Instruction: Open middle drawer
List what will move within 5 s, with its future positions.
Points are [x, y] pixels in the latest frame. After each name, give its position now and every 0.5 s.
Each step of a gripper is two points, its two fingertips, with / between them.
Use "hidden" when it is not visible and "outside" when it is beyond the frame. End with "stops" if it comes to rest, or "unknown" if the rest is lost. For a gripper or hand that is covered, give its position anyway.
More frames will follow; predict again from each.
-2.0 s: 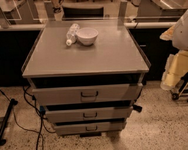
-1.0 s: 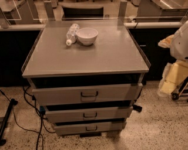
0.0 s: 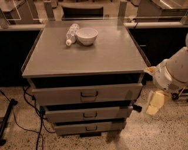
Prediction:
robot gripper: [144, 70]/[149, 113] [143, 73]/[149, 116] [141, 81]/[146, 122] [138, 91]/[142, 130] [135, 102]/[137, 138] [135, 103]/[137, 139] [135, 103]/[137, 139] [132, 105]/[133, 140] [128, 108]/[130, 141] [125, 107]/[128, 140] [123, 107]/[126, 139]

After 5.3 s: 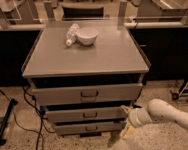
robot gripper: [121, 106]/[124, 138] [121, 105]/[124, 137] [121, 103]/[123, 135] [121, 102]/[123, 133] [120, 102]/[121, 131] [119, 102]/[120, 130] [119, 102]/[120, 129] [119, 102]/[120, 130] [118, 103]/[120, 131] [119, 104]/[122, 132] [120, 106]/[125, 135]

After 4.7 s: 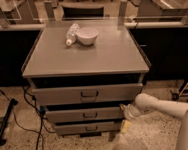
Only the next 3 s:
grey drawer with metal handle: [89, 113] [89, 115] [89, 116] [89, 117] [89, 118] [89, 123] [89, 124]
robot gripper: [120, 105]/[123, 133] [121, 107]/[125, 136] [122, 109]/[128, 138] [122, 110]/[130, 139] [123, 112]/[131, 140] [125, 120]/[137, 149] [125, 119]/[137, 149]

